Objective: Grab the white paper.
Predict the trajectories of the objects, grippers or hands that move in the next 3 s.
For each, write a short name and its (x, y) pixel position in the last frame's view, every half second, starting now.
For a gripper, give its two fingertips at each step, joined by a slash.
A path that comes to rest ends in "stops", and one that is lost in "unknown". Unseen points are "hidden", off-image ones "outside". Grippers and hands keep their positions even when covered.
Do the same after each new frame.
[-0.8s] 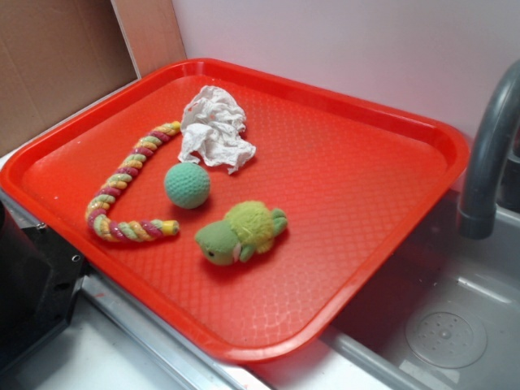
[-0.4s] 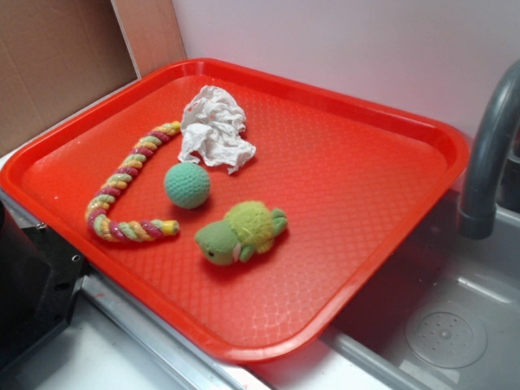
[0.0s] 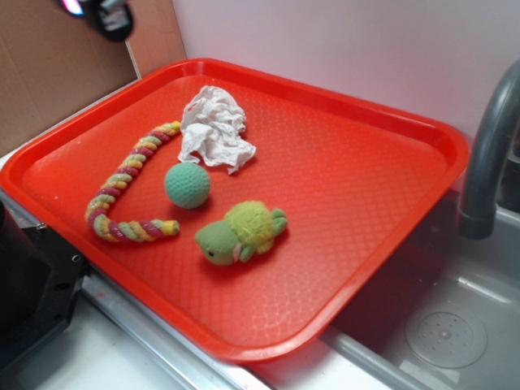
crumpled white paper: (215, 130) (215, 130) (216, 132) (217, 134) (199, 132) (180, 93) (208, 63)
black robot gripper: (120, 38)/(81, 14) (182, 94)/(160, 61) (198, 127)/(183, 101) (215, 159)/(207, 141) (196, 137)/(191, 126) (195, 55)/(182, 47) outside

